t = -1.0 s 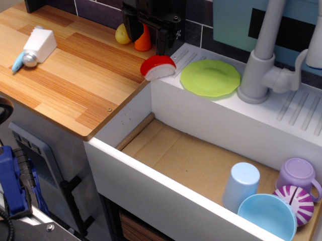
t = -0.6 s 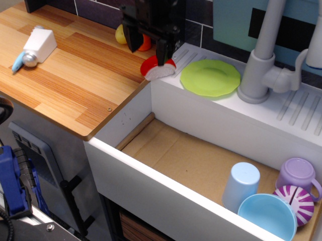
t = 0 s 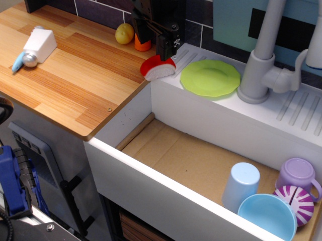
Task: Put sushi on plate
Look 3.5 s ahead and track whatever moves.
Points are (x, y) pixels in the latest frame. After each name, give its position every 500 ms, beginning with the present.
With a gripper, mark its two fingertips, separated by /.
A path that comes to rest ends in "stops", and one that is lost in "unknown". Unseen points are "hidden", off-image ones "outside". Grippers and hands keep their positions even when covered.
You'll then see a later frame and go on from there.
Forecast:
red and white sushi: (158, 68) (158, 68) (158, 68) (158, 68) (159, 67) (165, 64) (185, 55) (198, 61)
black robot gripper: (141, 44)/(164, 60) (141, 51)/(162, 68) (139, 59)/(159, 76) (141, 68)/(160, 82) (142, 71)/(157, 83) (147, 69)/(164, 80) (168, 61)/(187, 72) (183, 67)/(203, 77)

